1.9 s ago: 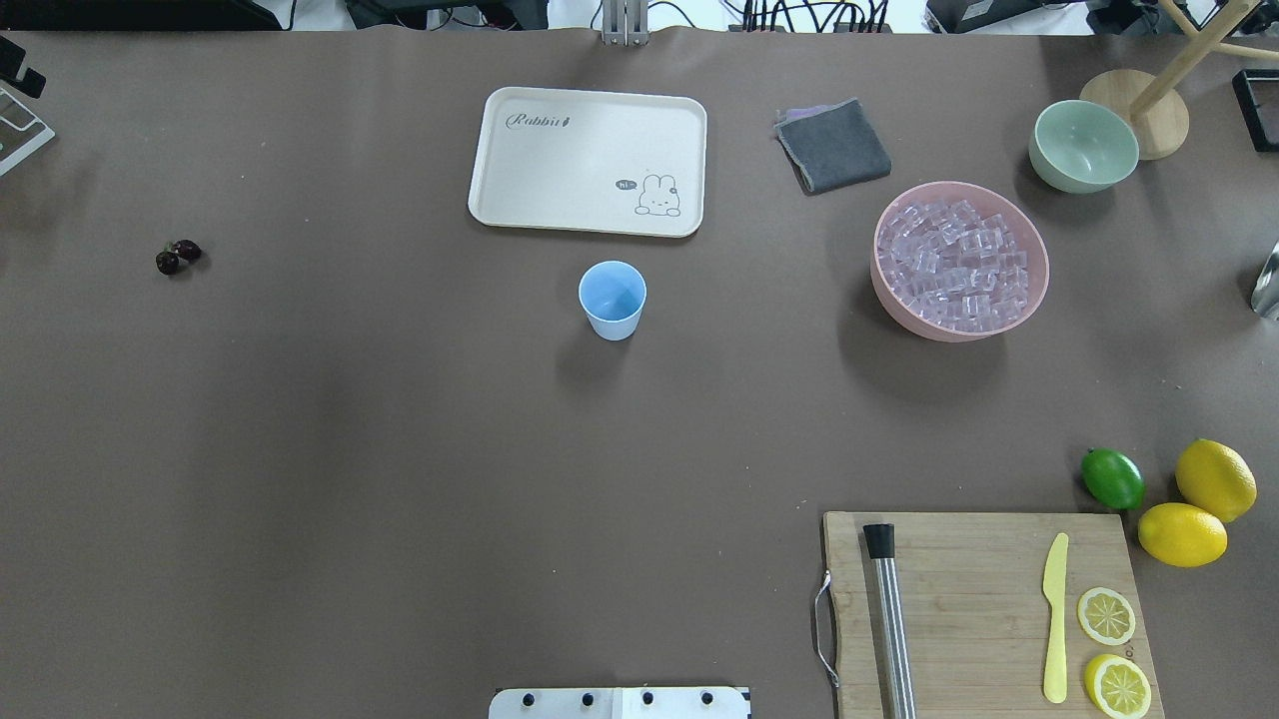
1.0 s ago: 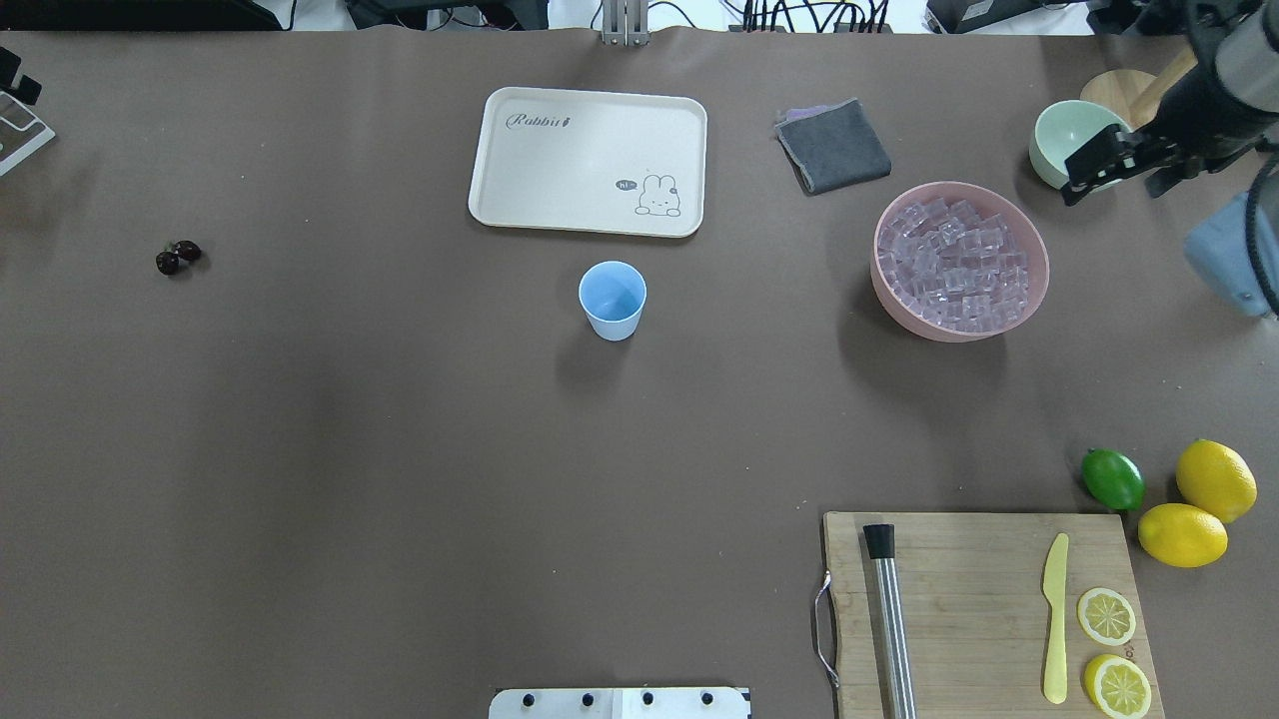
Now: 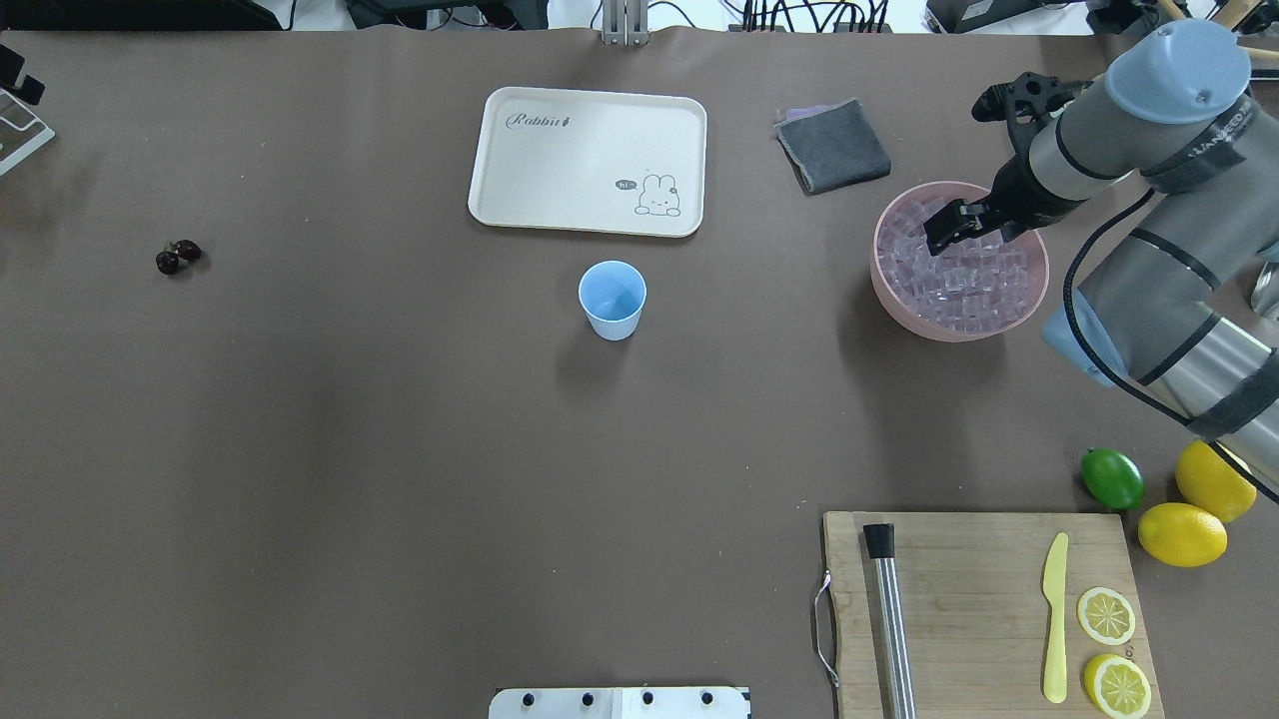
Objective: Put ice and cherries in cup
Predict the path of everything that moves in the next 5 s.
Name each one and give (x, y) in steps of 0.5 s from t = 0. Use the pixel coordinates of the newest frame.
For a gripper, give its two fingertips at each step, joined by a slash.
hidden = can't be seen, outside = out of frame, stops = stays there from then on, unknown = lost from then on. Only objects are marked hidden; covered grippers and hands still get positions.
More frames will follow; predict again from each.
clear ice cube: (941, 278) (941, 278) (941, 278) (943, 278) (949, 279) (941, 267) (870, 234) (706, 224) (611, 252) (608, 302) (610, 306)
robot's right gripper: (933, 248)/(1001, 234) (914, 268)/(981, 251) (918, 276)/(978, 260) (928, 281)/(975, 269) (943, 282)/(967, 276) (943, 277)/(961, 273) (868, 229)/(888, 226) (672, 222)/(693, 222) (600, 252)/(622, 252) (596, 267)/(625, 266) (614, 243)/(691, 244)

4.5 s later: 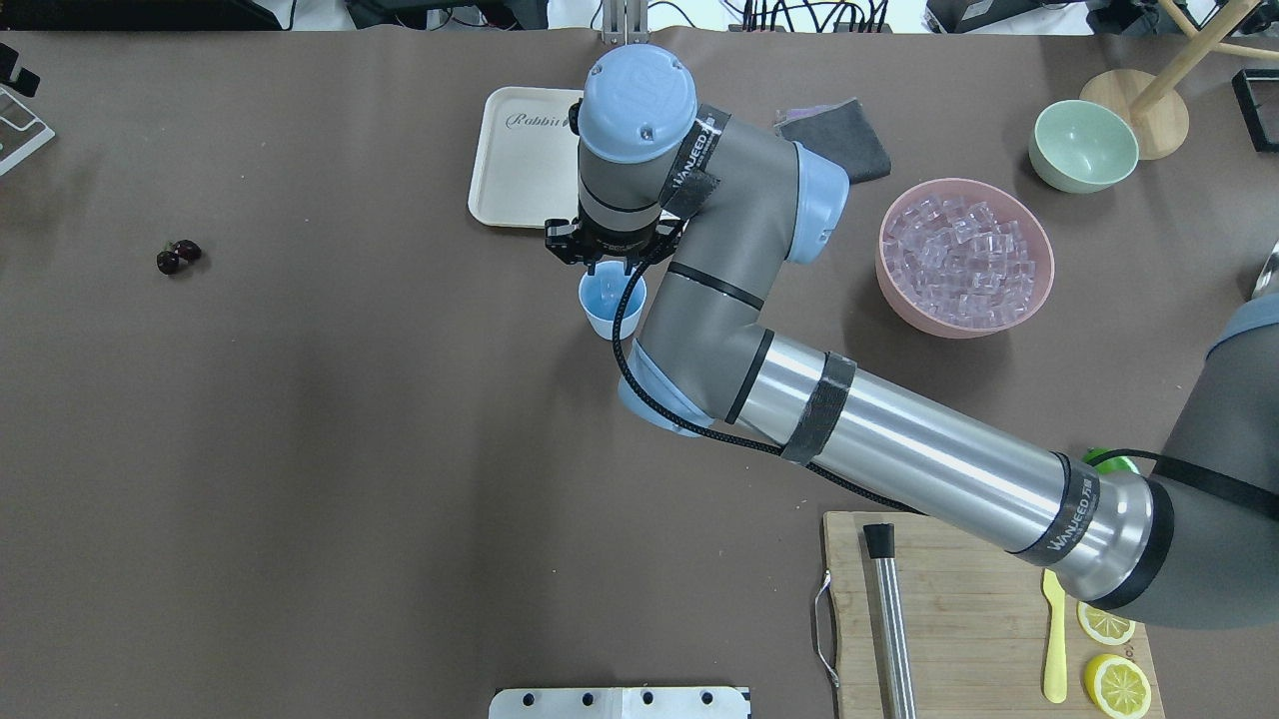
clear ice cube: (925, 272) hidden hidden (925, 272) (925, 272) (925, 272) (925, 272) (925, 272) (925, 267) (919, 242) (812, 209)
robot's right gripper: (596, 267)/(625, 266) (614, 243)/(691, 244) (786, 219)/(858, 207) (857, 206)/(925, 191) (909, 224)/(972, 201) (914, 250)/(974, 225) (909, 270)/(967, 245) (914, 277)/(950, 261) (919, 271)/(943, 260) (911, 242)/(933, 234) (786, 201)/(812, 197)

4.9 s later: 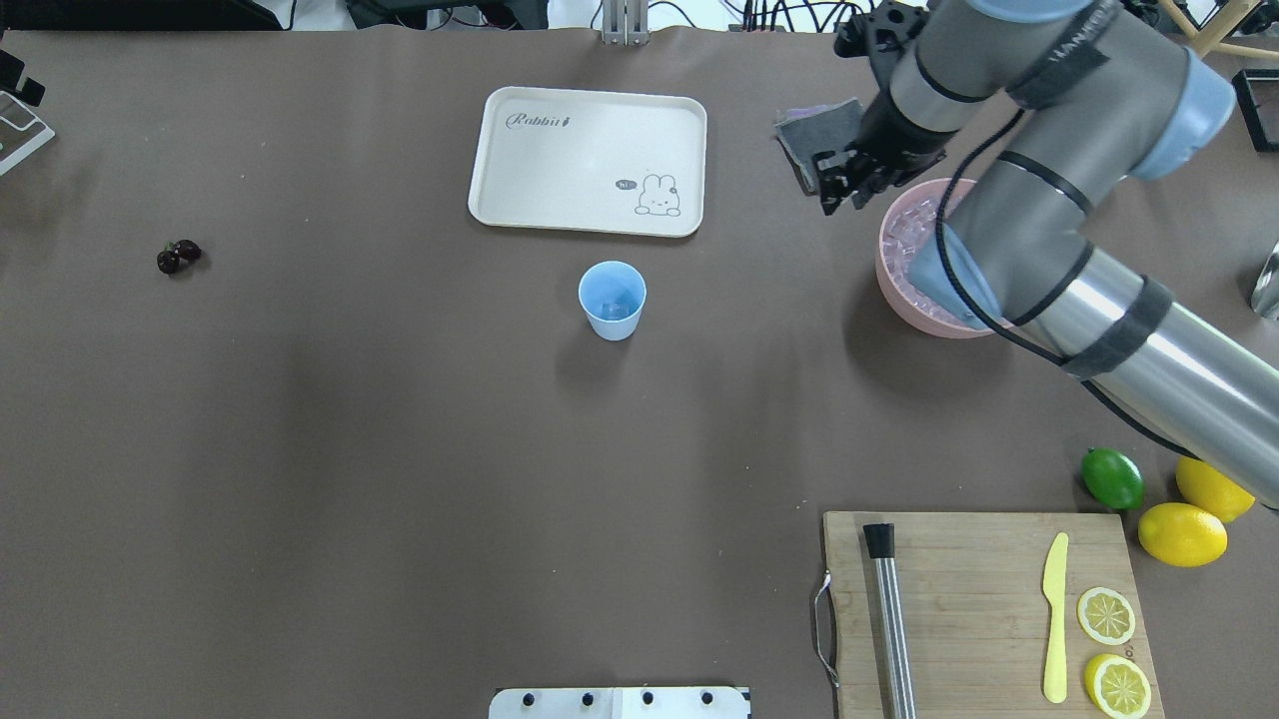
clear ice cube: (833, 204) (716, 231) (610, 257) (611, 277) (604, 306) stops
robot's right gripper: (821, 207)/(847, 202) (635, 207)/(664, 206) (598, 261)/(626, 260) (603, 274)/(632, 273) (588, 244)/(667, 241) (769, 236)/(844, 225) (902, 267)/(974, 245) (945, 264)/(1014, 237) (948, 284)/(1015, 259) (943, 298)/(1009, 275) (950, 302)/(1006, 283)

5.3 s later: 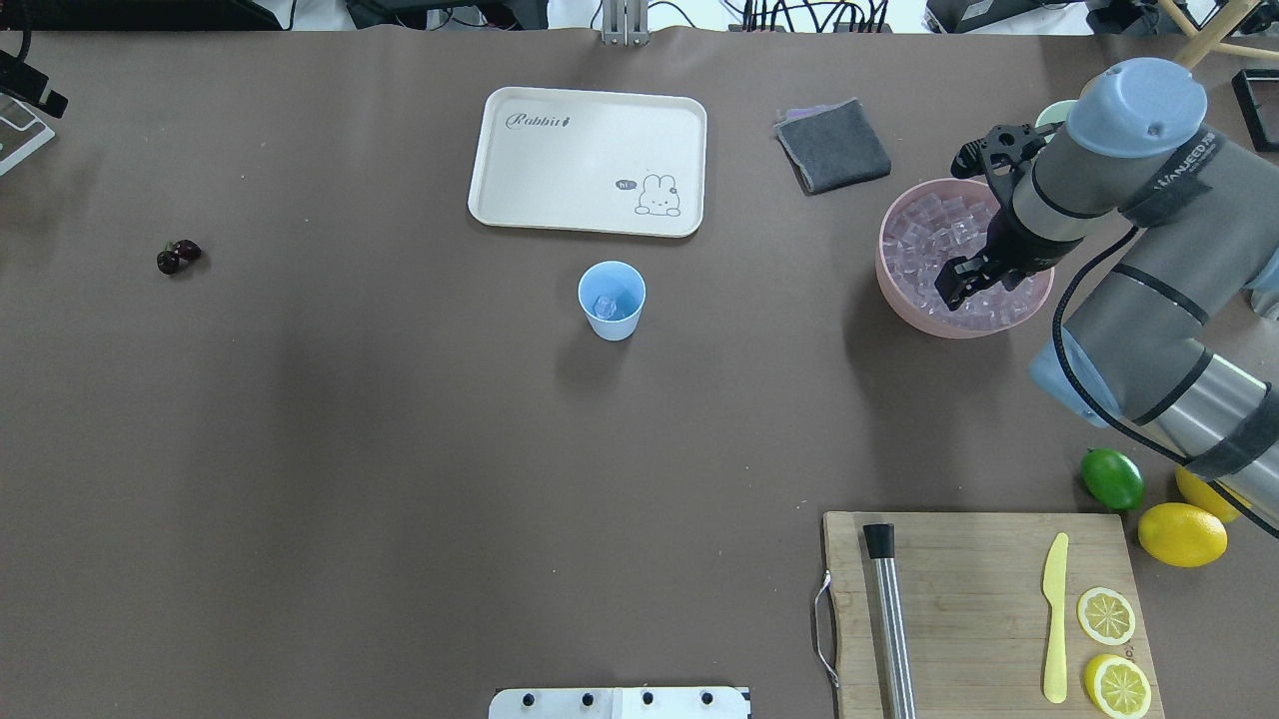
clear ice cube: (967, 296) (967, 296) (970, 294) (972, 292) (959, 249) (806, 206) (658, 212) (642, 247) (627, 283) (621, 302) (621, 304)
robot's left gripper: outside/(59, 107) outside/(57, 109) outside/(57, 110) outside/(57, 111) outside/(57, 112) outside/(57, 110) outside/(59, 108) outside/(59, 101) outside/(57, 97) outside/(58, 102) (20, 90)/(93, 121)
robot's right gripper: (950, 302)/(1004, 283) (953, 303)/(1000, 287) (958, 302)/(993, 290) (963, 297)/(984, 290) (951, 252)/(974, 245) (786, 201)/(812, 198) (643, 217)/(669, 216) (614, 260)/(638, 259) (611, 275)/(635, 273) (592, 266)/(657, 261) (684, 207)/(764, 202)

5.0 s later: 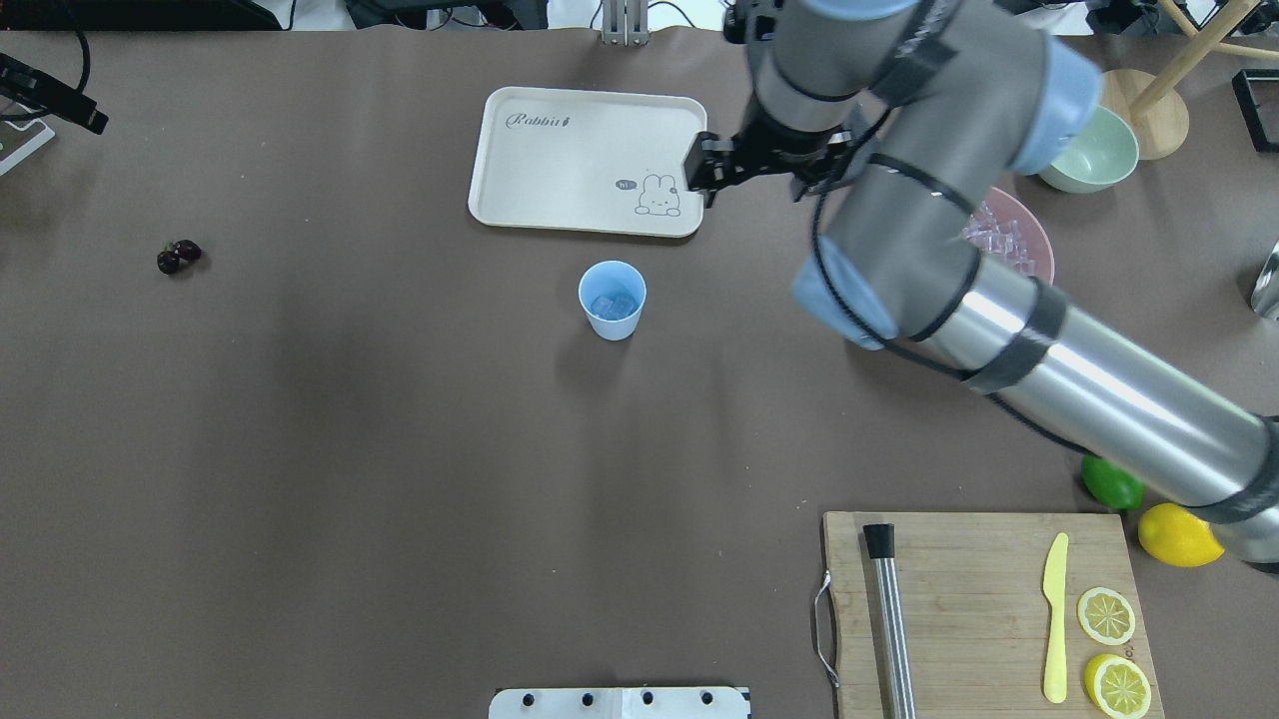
pair of dark cherries: (178, 256) (178, 256) (178, 256) (178, 256) (178, 256) (178, 256) (176, 256) (170, 256) (212, 245) (337, 214) (489, 254)
robot's left gripper: (31, 95)/(102, 126) (105, 142)/(168, 174) (122, 165)/(182, 196) (138, 193)/(197, 220) (123, 219)/(183, 240) (157, 234)/(215, 252) (157, 243)/(208, 259) (177, 250)/(196, 256) (171, 227)/(183, 230) (307, 186)/(320, 188) (520, 255)/(530, 256)
robot's right gripper: (711, 202)/(791, 196) (1078, 185)/(1150, 162) outside outside outside outside stops

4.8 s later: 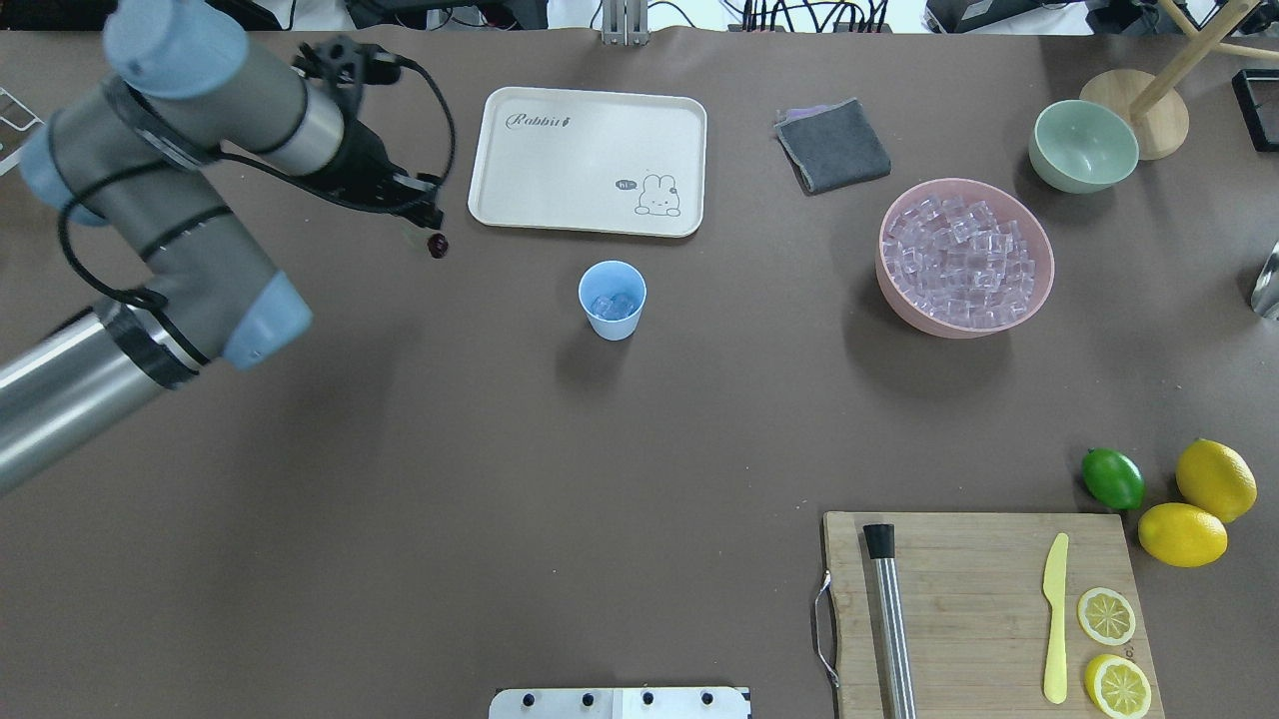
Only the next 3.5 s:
pair of dark cherries: (436, 238) (554, 273) (622, 286) (604, 278) (615, 300) stops
robot's left gripper: (429, 220)/(441, 221) (597, 278)/(609, 278) (609, 269)/(621, 269) (594, 260)/(605, 261) (544, 260)/(606, 263) (335, 211)/(398, 204) (3, 140)/(77, 139) outside
robot's right gripper: outside outside outside outside outside outside (1277, 182)/outside (1265, 176)/outside

